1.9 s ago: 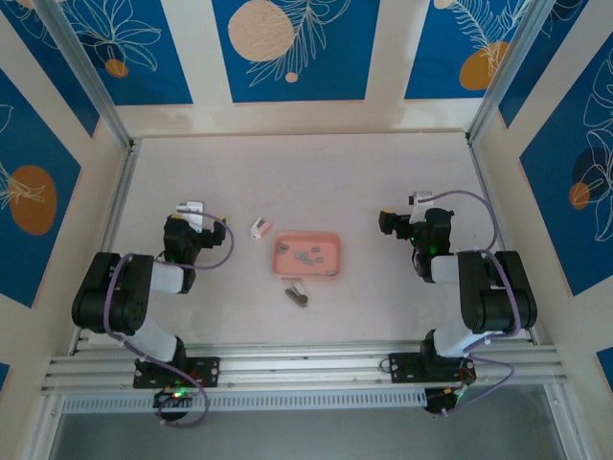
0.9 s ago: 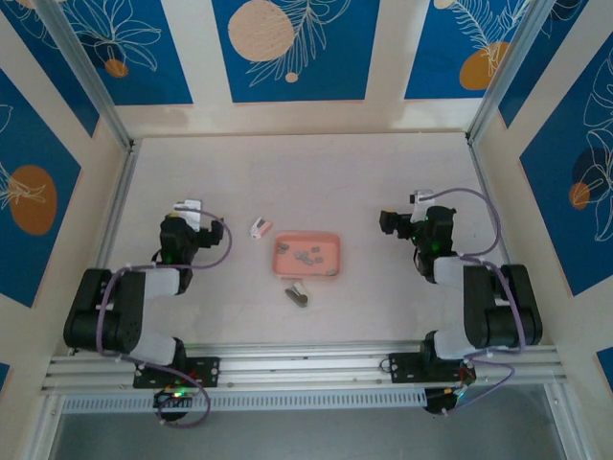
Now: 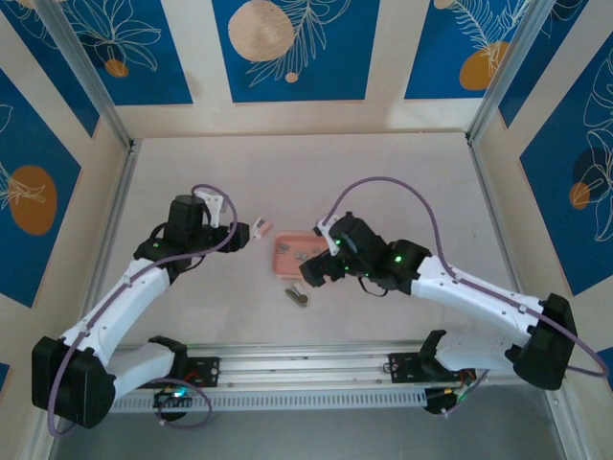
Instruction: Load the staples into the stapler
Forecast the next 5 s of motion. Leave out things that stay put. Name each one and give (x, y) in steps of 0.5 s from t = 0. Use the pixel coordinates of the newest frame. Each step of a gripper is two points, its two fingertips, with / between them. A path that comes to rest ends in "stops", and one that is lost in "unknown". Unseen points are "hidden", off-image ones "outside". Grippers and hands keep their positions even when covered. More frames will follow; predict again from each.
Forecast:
gray metal stapler: (297, 294) hidden hidden hidden hidden hidden hidden hidden (299, 258) (296, 254) (293, 249)
robot's left gripper: (222, 227)/(246, 230) (229, 248)/(251, 250) (230, 255)/(251, 256) (230, 256)/(252, 256) (232, 256)/(253, 256) (232, 255)/(253, 256) (241, 252)/(260, 253) (269, 238)/(279, 241) (287, 251)/(294, 256) (289, 252)/(293, 254) (287, 250)/(291, 252)
robot's right gripper: (307, 265)/(337, 245) (295, 318)/(320, 304) (290, 305)/(313, 297) (289, 310)/(308, 301) (290, 308)/(308, 299) (290, 299)/(303, 291) (296, 293)/(305, 287) (304, 272)/(309, 263) (294, 263)/(299, 254) (288, 259)/(293, 249) (296, 256)/(306, 236)

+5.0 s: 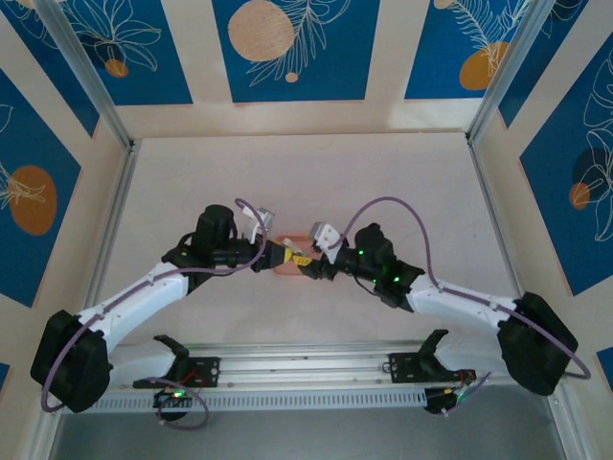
gray metal stapler: (293, 249) (288, 255) (286, 260) (287, 260) (287, 261) (288, 262) (290, 267) (292, 265) (296, 265) (298, 266) (295, 271)
robot's left gripper: (287, 250)/(291, 253) (286, 252)/(288, 260) (284, 260)/(285, 269) (285, 262)/(286, 272) (284, 262)/(284, 271) (285, 261)/(286, 270) (291, 267)/(290, 276) (293, 264)/(293, 273) (296, 263)/(295, 272) (293, 257)/(292, 284) (288, 267)/(287, 284)
robot's right gripper: (295, 256)/(305, 237) (311, 256)/(318, 237) (294, 273)/(301, 255) (277, 266)/(291, 250) (311, 245)/(328, 241) (296, 268)/(309, 253) (305, 287)/(304, 264) (302, 278)/(302, 259) (300, 283)/(298, 263) (301, 271)/(300, 265) (298, 277)/(298, 270)

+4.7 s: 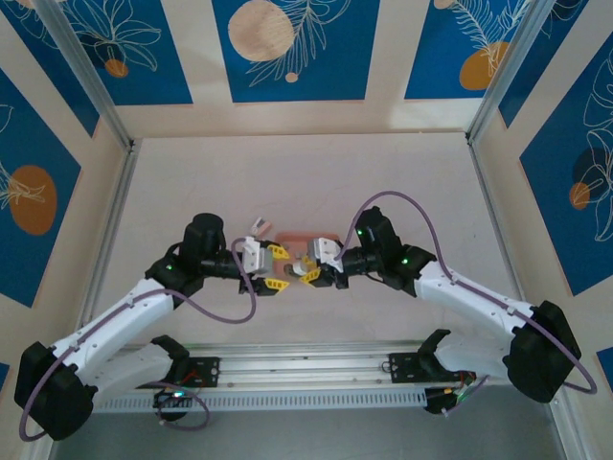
gray metal stapler: (298, 268) (293, 272) (293, 270) (294, 266) (293, 264) (292, 263) (293, 260) (295, 255) (297, 251) (309, 241) (322, 241)
robot's left gripper: (290, 260)/(289, 283) (288, 268)/(288, 282) (290, 268)/(290, 278) (287, 264)/(287, 273) (284, 262)/(285, 271) (284, 262)/(284, 270) (285, 261)/(286, 269) (289, 251)/(291, 259) (289, 248)/(291, 256) (289, 246)/(294, 263) (295, 236)/(304, 256)
robot's right gripper: (301, 276)/(300, 269) (298, 278)/(297, 271) (297, 277)/(297, 270) (297, 278)/(301, 254) (286, 274)/(299, 258) (291, 261)/(305, 252) (316, 253)/(329, 251) (313, 250)/(322, 254) (307, 243)/(312, 247) (316, 236)/(319, 237) (336, 226)/(340, 225)

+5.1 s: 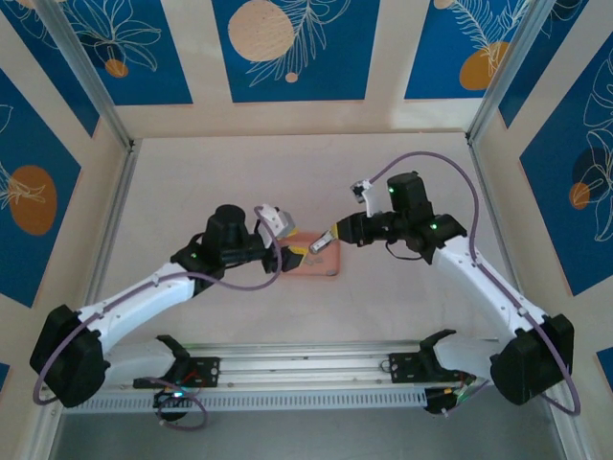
gray metal stapler: (324, 241) (318, 243) (327, 239) (336, 234) hidden hidden hidden hidden hidden hidden (365, 252)
robot's left gripper: (298, 232)/(307, 251) (314, 235)/(323, 251) (320, 240)/(325, 250) (325, 238)/(330, 242) (365, 237)/(371, 240) (368, 240)/(375, 241) (361, 246)/(367, 247) (360, 250)/(368, 250) (360, 251)/(373, 252) (364, 237)/(381, 238) (309, 211)/(328, 213)
robot's right gripper: (333, 229)/(337, 228) (324, 237)/(327, 237) (322, 236)/(325, 236) (339, 222)/(351, 224) (385, 220)/(397, 230) (402, 238)/(413, 251) (402, 245)/(412, 258) (401, 247)/(412, 260) (401, 248)/(411, 261) (400, 245)/(411, 257) (373, 251)/(387, 259)

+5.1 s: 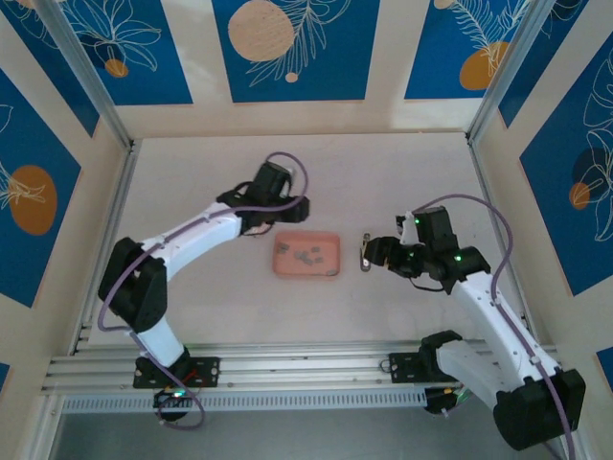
pink and white stapler: (261, 228) (261, 228) (261, 228) (260, 227) (260, 227) hidden hidden hidden (275, 232) (277, 245) (283, 260)
robot's left gripper: (287, 208)/(306, 209) (256, 216)/(275, 219) (256, 221)/(274, 226) (254, 215)/(273, 221) (252, 222)/(270, 229) (254, 228)/(267, 233) (254, 228)/(261, 231) (260, 218)/(266, 223) (274, 229)/(277, 238) (276, 248)/(277, 258) (283, 261)/(282, 271)
robot's right gripper: (365, 253)/(381, 259) (347, 250)/(363, 253) (346, 250)/(363, 253) (346, 249)/(362, 252) (344, 246)/(360, 249) (344, 247)/(360, 250) (343, 246)/(359, 249) (329, 235)/(342, 236) (301, 245)/(311, 239) (305, 251)/(314, 235) (299, 273)/(298, 246)

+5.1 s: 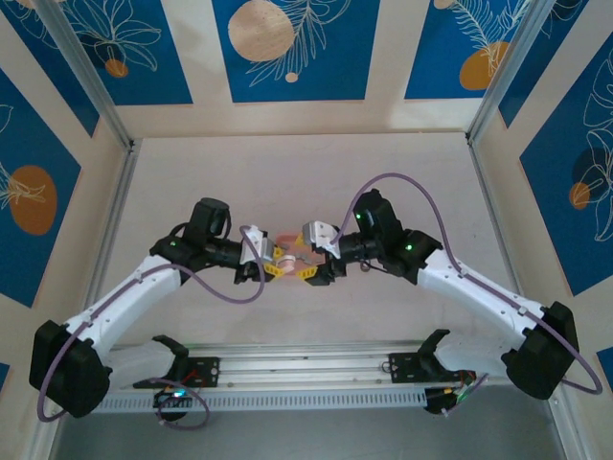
pink and white stapler: (284, 263) (290, 264) (292, 264) (293, 262) (293, 259) (290, 257) (290, 257) (291, 256) (298, 256) (303, 259) (304, 263)
robot's left gripper: (285, 262)/(284, 272) (291, 265)/(290, 275) (292, 265)/(291, 275) (293, 263)/(291, 273) (285, 242)/(287, 269) (288, 245)/(291, 267) (292, 250)/(293, 259) (294, 249)/(295, 255) (298, 250)/(299, 257) (304, 254)/(304, 261) (305, 259)/(304, 266)
robot's right gripper: (297, 273)/(296, 247) (294, 273)/(292, 249) (294, 272)/(293, 251) (296, 269)/(295, 260) (299, 253)/(302, 248) (294, 252)/(298, 252) (292, 250)/(296, 251) (290, 249)/(300, 249) (318, 235)/(326, 234) (327, 265)/(329, 244) (316, 271)/(314, 251)

